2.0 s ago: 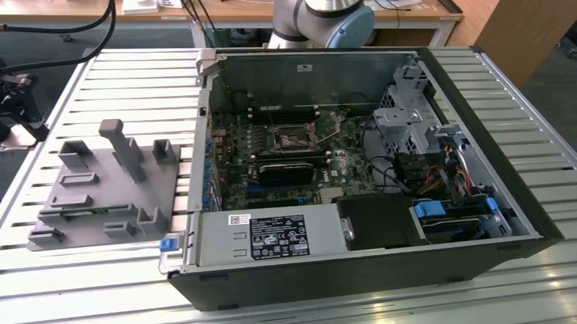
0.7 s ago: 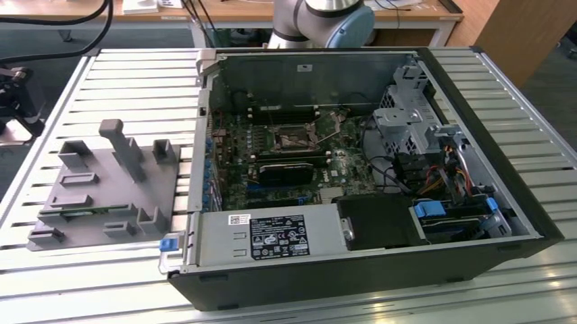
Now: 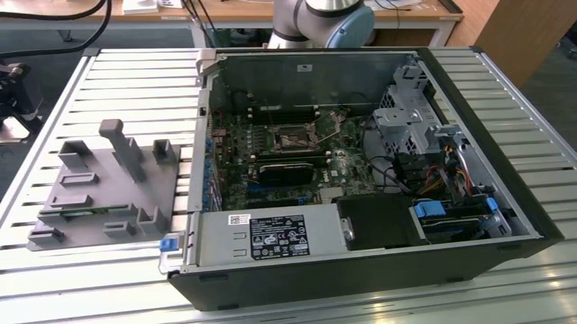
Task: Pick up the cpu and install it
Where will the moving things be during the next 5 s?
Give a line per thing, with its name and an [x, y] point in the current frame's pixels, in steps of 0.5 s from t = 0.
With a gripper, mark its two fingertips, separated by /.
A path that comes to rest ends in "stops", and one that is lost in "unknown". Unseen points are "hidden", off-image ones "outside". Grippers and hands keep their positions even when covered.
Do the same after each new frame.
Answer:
silver square CPU: [10, 131] [8, 129] [7, 127] [5, 125] [4, 123] [3, 121] [2, 118] [1, 117] [0, 115] [0, 112] hidden
gripper: [41, 142]/[8, 143] [40, 141]/[6, 141] [38, 139]/[4, 139] [36, 137]/[2, 137] [35, 135]/[0, 136] [33, 133]/outside [31, 132]/outside [30, 130]/outside [28, 128]/outside [26, 126]/outside [22, 121]/outside

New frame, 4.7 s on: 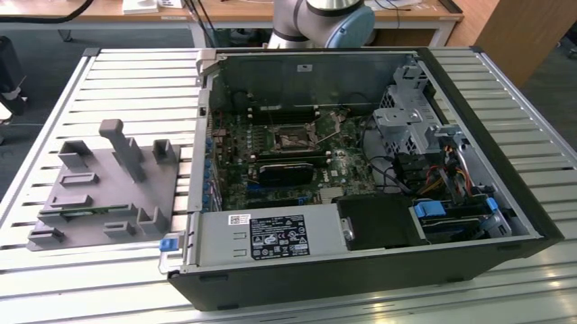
silver square CPU: [0, 112] hidden hidden hidden hidden hidden hidden hidden hidden hidden [25, 62]
gripper: [25, 124]/outside [19, 118]/outside [13, 111]/outside [9, 107]/outside [5, 102]/outside outside outside outside [16, 80]/outside [38, 80]/outside [59, 79]/[19, 79]

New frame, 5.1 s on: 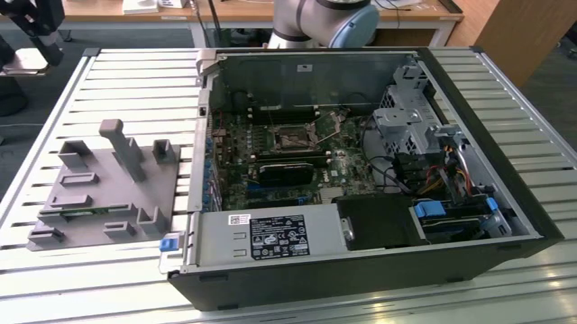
silver square CPU: [25, 62] [39, 62] [52, 62] [64, 63] [73, 63] [83, 63] [94, 63] [105, 63] [116, 63] [130, 63] [145, 63]
gripper: [62, 79]/[22, 79] [77, 79]/[37, 79] [88, 79]/[49, 79] [98, 79]/[59, 79] [105, 79]/[67, 79] [112, 79]/[73, 79] [118, 79]/[80, 79] [126, 79]/[88, 79] [142, 79]/[105, 79] [162, 78]/[124, 78] [178, 78]/[142, 78]

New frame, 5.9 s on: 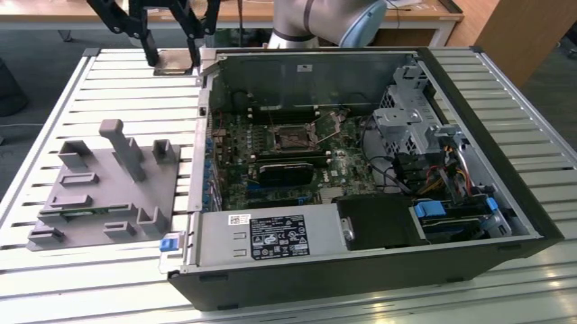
silver square CPU: [173, 62] [184, 60] [196, 58] [206, 55] [215, 52] [224, 50] [233, 47] [244, 46] [257, 46] [270, 46] [282, 47]
gripper: [201, 77]/[165, 77] [213, 75]/[179, 75] [221, 71]/[187, 71] [227, 67]/[194, 67] [233, 64]/[201, 64] [243, 61]/[212, 61] [252, 59]/[221, 58] [263, 57]/[233, 56] [272, 56]/[243, 56] [285, 57]/[257, 57] [299, 58]/[271, 58]

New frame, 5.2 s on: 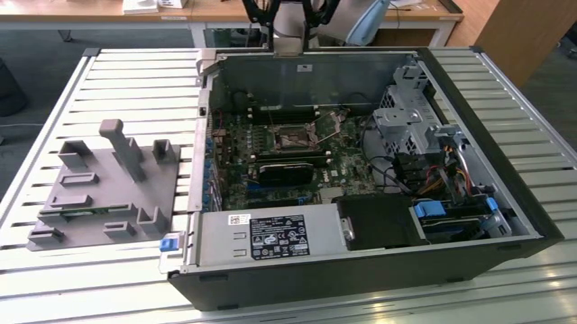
silver square CPU: [288, 47] [302, 48] [313, 49] stops
gripper: [305, 58]/[277, 58] [319, 59]/[292, 59] [326, 59]/[298, 59] [326, 59]/[299, 59] [327, 60]/[299, 58] stops

